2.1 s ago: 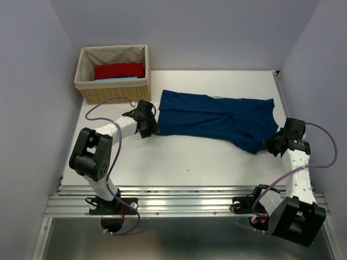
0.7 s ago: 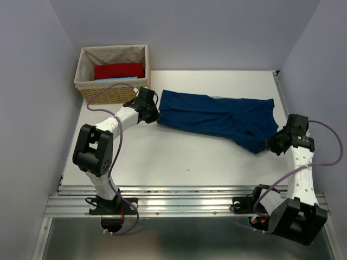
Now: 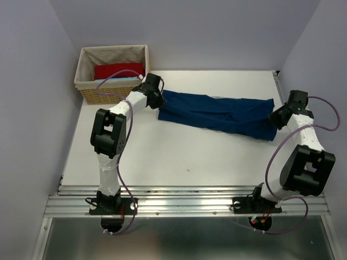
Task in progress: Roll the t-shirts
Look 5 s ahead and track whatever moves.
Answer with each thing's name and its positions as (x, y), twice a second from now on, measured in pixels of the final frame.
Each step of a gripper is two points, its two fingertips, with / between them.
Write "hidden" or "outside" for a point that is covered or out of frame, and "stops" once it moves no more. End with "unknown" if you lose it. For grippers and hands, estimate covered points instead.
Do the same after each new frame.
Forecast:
robot's left gripper: (162, 105)/(162, 105) (162, 103)/(162, 103) (161, 102)/(167, 100) (166, 96)/(172, 94) (166, 97)/(172, 95) (165, 98)/(172, 96) (165, 101)/(171, 99) (165, 104)/(171, 102) (171, 97)/(177, 96) (170, 105)/(175, 105) (170, 105)/(175, 105)
robot's right gripper: (269, 121)/(269, 121) (265, 108)/(265, 108) (258, 106)/(263, 112) (255, 116)/(259, 121) (253, 119)/(255, 121) (249, 112)/(249, 112) (238, 102)/(238, 102) (233, 93)/(238, 98) (254, 96)/(254, 96) (253, 97)/(253, 97) (258, 94)/(259, 95)

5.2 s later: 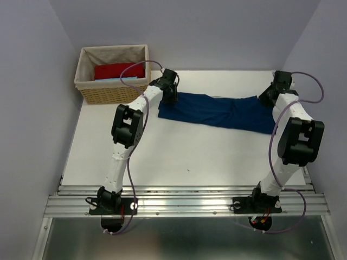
navy blue t-shirt: (218, 112) (217, 111) (216, 110) (215, 115) (215, 120) (223, 123) (230, 125) (222, 123) (214, 120) stops
robot's left gripper: (170, 102)/(175, 102) (170, 104)/(175, 103) (169, 121)/(174, 121) (186, 132)/(192, 133) (180, 123)/(185, 123) (175, 125)/(181, 125) (176, 123)/(182, 124) (176, 123)/(182, 124) (166, 122)/(172, 122) (175, 135)/(181, 135) (175, 136)/(182, 136)
robot's right gripper: (261, 102)/(261, 102) (260, 124)/(260, 125) (259, 108)/(259, 108) (248, 87)/(250, 89) (218, 119)/(220, 121) (235, 129)/(237, 131) (248, 98)/(250, 100) (238, 96)/(240, 98) (207, 90)/(210, 91) (222, 89)/(227, 92) (231, 142)/(234, 144)

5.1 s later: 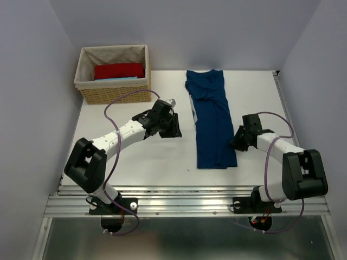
navy blue t-shirt: (212, 119) (210, 121) (207, 123) stops
robot's left gripper: (176, 136)/(182, 136) (179, 135)/(185, 135) (178, 152)/(186, 151) (182, 163)/(189, 162) (188, 165)/(188, 165) (187, 165)/(187, 165) (187, 165)/(187, 165) (187, 165)/(187, 165) (187, 164)/(187, 164) (185, 167)/(185, 167) (187, 164)/(187, 164)
robot's right gripper: (230, 145)/(232, 147) (221, 153)/(222, 154) (223, 158)/(228, 162) (214, 166)/(221, 169) (224, 167)/(225, 168) (224, 168)/(232, 172) (217, 167)/(225, 170) (226, 169)/(228, 170) (220, 166)/(227, 170) (222, 170)/(222, 170) (222, 165)/(222, 165)

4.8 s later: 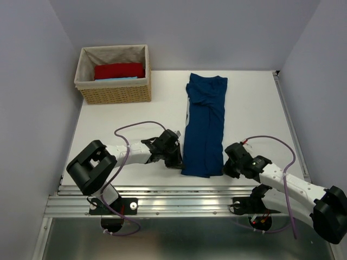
navy blue t-shirt: (205, 125) (206, 118) (206, 116) (206, 114) (205, 119) (205, 125) stops
robot's left gripper: (185, 168)/(185, 168) (189, 151)/(189, 151) (189, 137)/(189, 137) (188, 138)/(188, 138) (184, 155)/(184, 155) (182, 162)/(183, 161) (177, 164)/(183, 163) (178, 168)/(181, 168) (182, 169)/(182, 169) stops
robot's right gripper: (222, 170)/(222, 170) (222, 157)/(222, 157) (222, 146)/(222, 146) (220, 140)/(220, 140) (220, 153)/(220, 153) (215, 160)/(221, 163) (217, 169)/(224, 173) (216, 172)/(218, 173) (218, 173)/(220, 174) (218, 173)/(221, 175) (221, 175)/(221, 175)

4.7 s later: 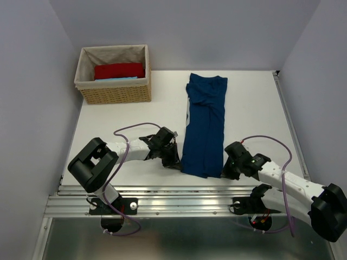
navy blue t-shirt: (205, 126) (206, 125) (206, 121) (206, 118) stops
robot's left gripper: (183, 169)/(183, 169) (184, 168)/(184, 168) (189, 156)/(189, 156) (187, 149)/(187, 149) (188, 145)/(190, 144) (187, 136)/(187, 136) (187, 144)/(191, 144) (189, 133)/(195, 134) (192, 136)/(192, 136) (192, 136)/(192, 136) (189, 135)/(189, 135)
robot's right gripper: (220, 175)/(220, 175) (222, 173)/(222, 173) (224, 162)/(224, 162) (225, 156)/(225, 156) (222, 145)/(229, 147) (226, 148)/(227, 148) (226, 150)/(231, 153) (225, 145)/(229, 148) (224, 146)/(228, 148) (226, 146)/(226, 146) (225, 144)/(225, 144)

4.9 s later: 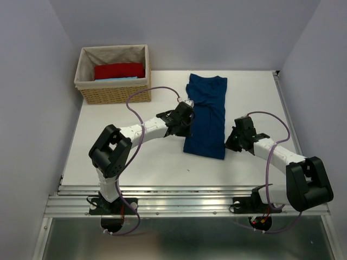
robot's left gripper: (189, 134)/(189, 134) (186, 136)/(186, 136) (180, 136)/(190, 136) (175, 144)/(184, 143) (178, 152)/(186, 150) (182, 154)/(188, 152) (186, 153)/(186, 153) (185, 154)/(185, 154) (184, 155)/(184, 155) (182, 156)/(182, 156) (183, 151)/(183, 151)
robot's right gripper: (225, 145)/(225, 145) (224, 142)/(224, 142) (224, 135)/(231, 138) (222, 146)/(230, 151) (220, 153)/(227, 158) (221, 155)/(224, 158) (220, 155)/(223, 158) (222, 157)/(222, 157) (223, 160)/(223, 160) (224, 159)/(224, 159) (224, 156)/(224, 156)

